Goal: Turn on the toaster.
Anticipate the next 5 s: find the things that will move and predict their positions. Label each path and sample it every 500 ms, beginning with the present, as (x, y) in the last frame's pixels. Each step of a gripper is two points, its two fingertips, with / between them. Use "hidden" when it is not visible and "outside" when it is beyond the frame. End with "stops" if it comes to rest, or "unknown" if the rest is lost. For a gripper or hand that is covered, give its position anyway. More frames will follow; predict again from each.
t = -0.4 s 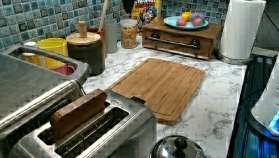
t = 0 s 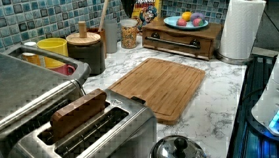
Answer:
black robot gripper: (127, 14)/(130, 14) (129, 32)/(133, 32) (132, 51)/(135, 51) (137, 60)/(141, 59) (139, 61)/(143, 61) (136, 69)/(141, 69) (139, 82)/(143, 82) (145, 99)/(149, 99) (146, 108)/(151, 107) (140, 102)/(144, 101) (140, 105)/(145, 104)

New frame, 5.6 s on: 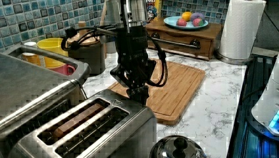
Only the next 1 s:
black robot gripper: (139, 116)/(143, 115) (136, 119)/(140, 118) (135, 120)/(139, 119)

